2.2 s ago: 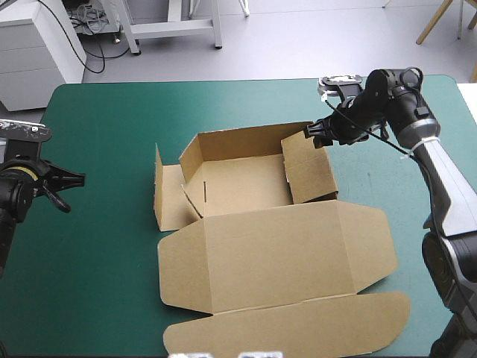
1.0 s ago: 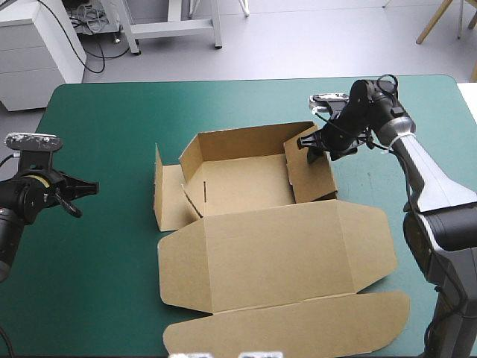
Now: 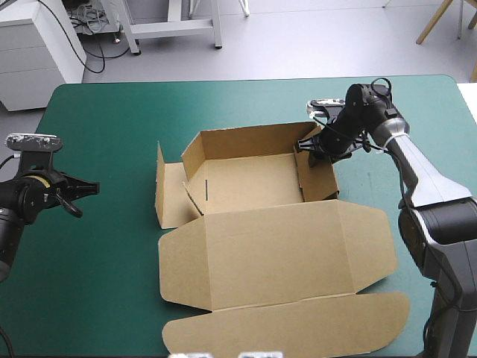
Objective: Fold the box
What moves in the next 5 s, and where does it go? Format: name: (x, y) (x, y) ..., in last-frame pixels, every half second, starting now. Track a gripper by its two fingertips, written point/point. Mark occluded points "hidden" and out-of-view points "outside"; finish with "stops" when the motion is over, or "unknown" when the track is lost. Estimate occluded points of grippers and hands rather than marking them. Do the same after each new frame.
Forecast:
brown cardboard box: (274, 242) (277, 241) (279, 239) (280, 230) (283, 220) (282, 218) (281, 219) (273, 225) (265, 231) (253, 236) (234, 240)
left gripper: (66, 189)/(61, 192) (66, 191)/(62, 194) (67, 192)/(63, 195) (67, 191)/(62, 194) (68, 188)/(63, 190) (90, 176)/(85, 174) (137, 172)/(129, 165) (154, 174)/(148, 168) (172, 176)/(168, 172) (174, 181)/(170, 177) (159, 191)/(149, 186)
right gripper: (312, 166)/(332, 163) (316, 166)/(329, 163) (321, 163)/(327, 161) (326, 145)/(333, 143) (336, 133)/(344, 132) (339, 131)/(348, 131) (336, 132)/(345, 132) (323, 137)/(331, 136) (309, 142)/(316, 141) (292, 147)/(299, 146) (270, 153)/(277, 151)

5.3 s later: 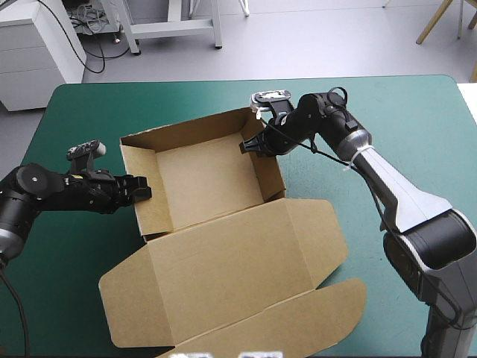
brown cardboard box: (224, 242) (218, 245) (217, 243) (241, 239) (235, 249) stops
left gripper: (151, 195)/(139, 190) (138, 203)/(128, 204) (143, 189)/(134, 189) (176, 174)/(168, 173) (177, 184)/(170, 182) (188, 186)/(160, 178) (194, 180)/(153, 167) (189, 159)/(150, 148) (173, 137)/(136, 129) (136, 173)/(110, 151) (106, 263)/(92, 223)
right gripper: (259, 156)/(266, 154) (255, 160)/(262, 159) (268, 161)/(275, 159) (297, 158)/(303, 156) (295, 174)/(301, 172) (282, 184)/(307, 178) (279, 179)/(307, 173) (286, 160)/(314, 155) (294, 146)/(323, 142) (291, 164)/(318, 161) (290, 185)/(307, 181)

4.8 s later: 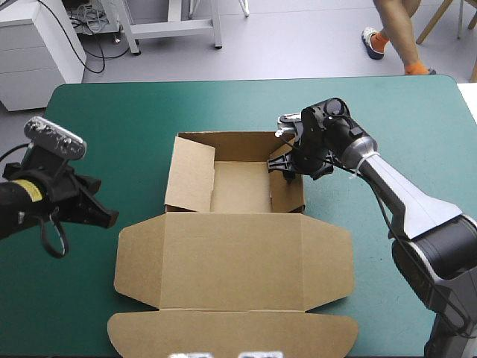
brown cardboard box: (233, 250) (235, 250) (286, 239) (347, 225) (408, 212) (417, 213) stops
left gripper: (110, 219)/(95, 183) (102, 308)/(89, 264) (104, 331)/(90, 286) (108, 341)/(93, 296) (111, 351)/(95, 306) stops
right gripper: (288, 182)/(313, 178) (292, 187)/(301, 185) outside outside outside outside outside (471, 169)/(476, 164) (426, 268)/(438, 243) (404, 317)/(417, 285) (398, 328)/(412, 297)

